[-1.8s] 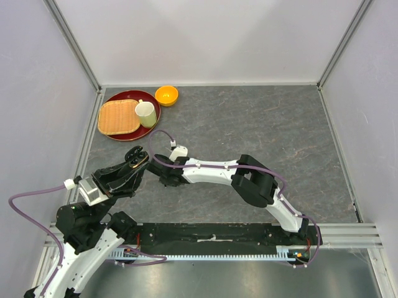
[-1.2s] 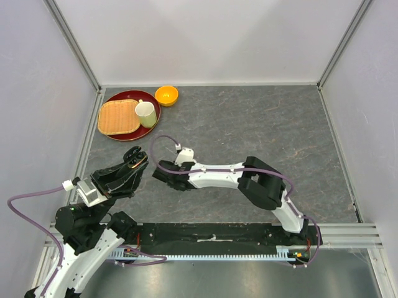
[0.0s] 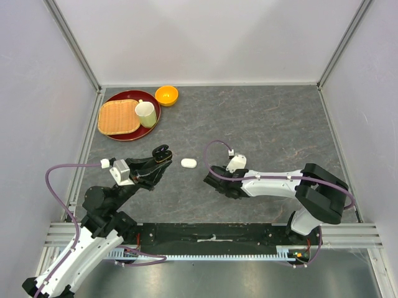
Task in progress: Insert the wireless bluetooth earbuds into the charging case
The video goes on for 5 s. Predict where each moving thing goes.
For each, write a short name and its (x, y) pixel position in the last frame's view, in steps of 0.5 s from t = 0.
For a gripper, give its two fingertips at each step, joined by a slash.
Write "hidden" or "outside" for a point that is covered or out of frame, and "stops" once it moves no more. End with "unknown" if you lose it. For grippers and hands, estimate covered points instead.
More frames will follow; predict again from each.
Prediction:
black charging case: (162, 153) (162, 153) (163, 153) (164, 153) (165, 153) (168, 152) (171, 152) (168, 155) (171, 156) (178, 156) (181, 156)
black earbud: hidden hidden hidden hidden hidden hidden hidden (238, 148) (234, 144) (223, 142) (210, 147)
robot's left gripper: (168, 155)/(171, 158) (168, 155)/(171, 158) (169, 155)/(172, 159) (170, 155)/(172, 159) (170, 155)/(173, 158) (172, 155)/(175, 158) (176, 155)/(179, 158) (174, 157)/(176, 160) (176, 158)/(178, 162) (182, 160)/(185, 163) (186, 160)/(189, 163)
robot's right gripper: (222, 186)/(227, 187) (222, 186)/(227, 188) (222, 187)/(227, 188) (224, 187)/(227, 188) (228, 183)/(231, 184) (233, 166)/(235, 166) (240, 155)/(242, 156) (242, 143)/(245, 145) (237, 138)/(239, 139) (227, 137)/(229, 138) (215, 138)/(216, 139)

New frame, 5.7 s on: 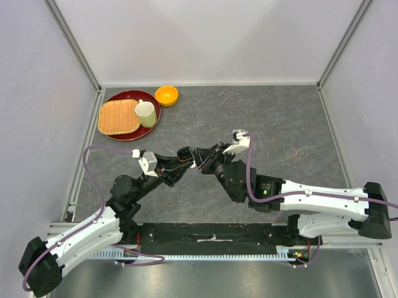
black charging case: (185, 155) (185, 155) (186, 155) (186, 154) (186, 154) (185, 152) (184, 149) (187, 148) (189, 147) (190, 147) (191, 149)
robot's left gripper: (190, 157)/(192, 161) (190, 157)/(192, 160) (191, 157)/(193, 161) (191, 157)/(193, 160) (190, 156)/(193, 159) (190, 155)/(192, 159) (189, 152)/(191, 155) (192, 149)/(194, 153) (193, 150)/(196, 153) stops
robot's right gripper: (193, 147)/(195, 147) (187, 147)/(190, 147) (185, 148)/(187, 148) (184, 150)/(187, 150) (185, 153)/(187, 153) (180, 154)/(193, 153) (179, 153)/(201, 149) (186, 144)/(208, 140) (203, 137)/(225, 138) (205, 132)/(227, 136) (206, 128)/(227, 133)

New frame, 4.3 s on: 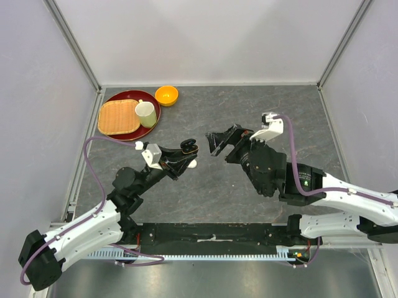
black charging case: (189, 147) (191, 148) (192, 150) (194, 154) (197, 158) (198, 161) (198, 161) (203, 171) (207, 173) stops
robot's left gripper: (193, 150)/(196, 153) (193, 151)/(196, 154) (196, 153)/(198, 157) (198, 159)/(200, 163) (200, 161)/(201, 165) (200, 161)/(202, 165) (196, 160)/(199, 162) (203, 176)/(205, 177) (209, 176)/(211, 176) (206, 179)/(211, 179) (196, 176)/(205, 174)
robot's right gripper: (209, 132)/(230, 136) (204, 129)/(226, 134) (204, 125)/(226, 129) (201, 124)/(223, 126) (190, 141)/(210, 141) (195, 150)/(214, 152) (227, 149)/(244, 157) (225, 159)/(242, 166) (222, 162)/(240, 169) (224, 162)/(241, 169) (226, 162)/(243, 169)

